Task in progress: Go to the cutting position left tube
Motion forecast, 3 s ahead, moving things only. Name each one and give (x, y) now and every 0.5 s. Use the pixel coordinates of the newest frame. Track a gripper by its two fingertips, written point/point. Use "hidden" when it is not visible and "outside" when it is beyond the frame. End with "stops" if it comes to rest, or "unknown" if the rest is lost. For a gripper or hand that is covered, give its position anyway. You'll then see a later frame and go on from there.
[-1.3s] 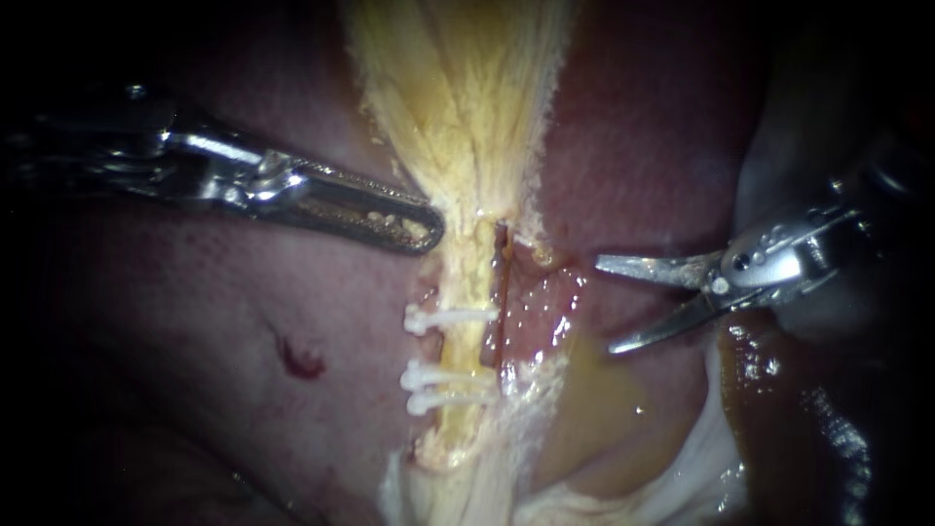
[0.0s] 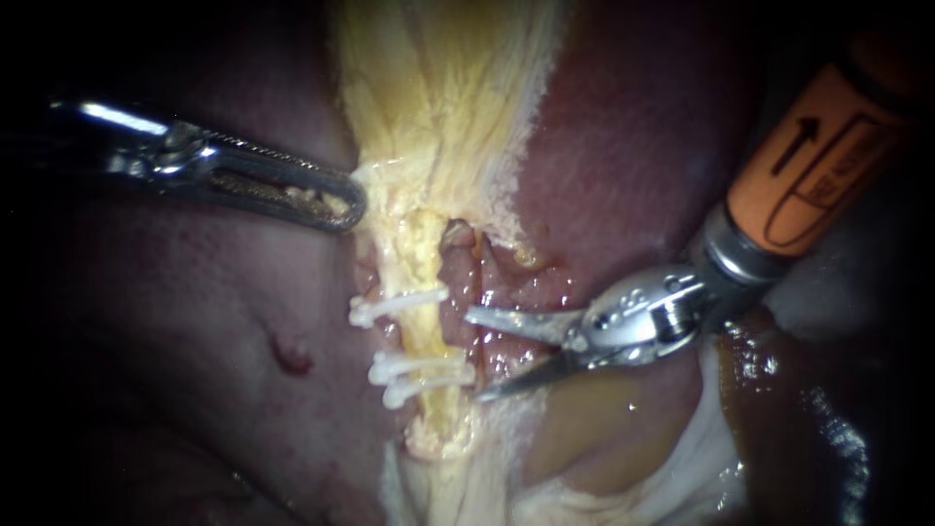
right gripper: (466, 313)/(475, 397) (449, 293)/(458, 369) (437, 299)/(431, 372) (404, 320)/(386, 390) (376, 327)/(355, 394) (349, 334)/(341, 405) (321, 346)/(335, 425)

